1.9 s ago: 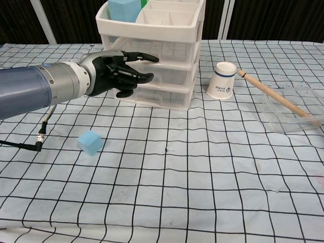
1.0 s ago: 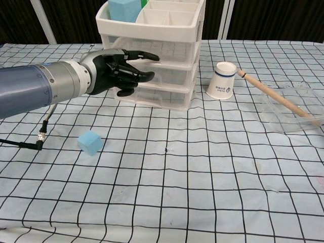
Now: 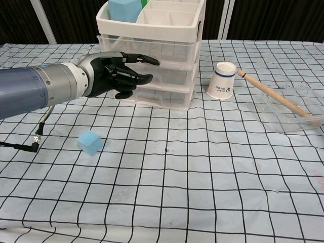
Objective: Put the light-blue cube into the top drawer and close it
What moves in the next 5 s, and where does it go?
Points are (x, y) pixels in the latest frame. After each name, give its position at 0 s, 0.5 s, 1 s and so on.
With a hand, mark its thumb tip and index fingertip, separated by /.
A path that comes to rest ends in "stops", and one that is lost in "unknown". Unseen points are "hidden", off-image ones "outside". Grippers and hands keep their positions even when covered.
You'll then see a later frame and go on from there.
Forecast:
clear plastic top drawer: (151, 46) (149, 48) (148, 48) (148, 49) (148, 49) (148, 50) (145, 55) (142, 60) stops
black and silver robot hand: (152, 76)/(159, 64) (146, 81)/(155, 66) (130, 86)/(142, 60) (116, 80)/(132, 47) (110, 68)/(125, 37) (112, 67)/(124, 50) (109, 68)/(120, 58) (103, 72)/(117, 58) (96, 67)/(114, 28) (37, 95)/(63, 54) (30, 129)/(56, 96)

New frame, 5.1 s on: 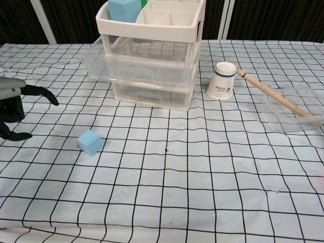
light-blue cube: (91, 142) (91, 142) (91, 142) (89, 131) (105, 81) (130, 37) (141, 58) (138, 66) stops
black and silver robot hand: (32, 136)/(58, 104) (66, 146)/(87, 119) (82, 148)/(95, 131) (83, 136)/(95, 122) (99, 86)/(110, 68) (125, 43)/(134, 23) (131, 47)/(138, 26) (123, 52)/(122, 44) (117, 86)/(114, 83) (121, 106)/(119, 103) (133, 105)/(131, 102)

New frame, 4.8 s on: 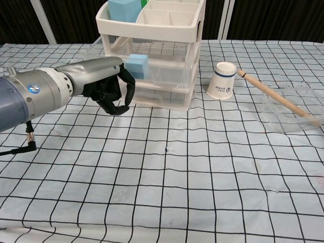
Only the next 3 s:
light-blue cube: (137, 66) (139, 61) (142, 56) (145, 51) stops
clear plastic top drawer: (142, 60) (145, 55) (148, 50) (151, 44) stops
black and silver robot hand: (129, 107)/(127, 105) (139, 101)/(137, 98) (142, 94)/(140, 91) (144, 87)/(143, 84) (136, 88)/(134, 86) (82, 84)/(81, 81) outside

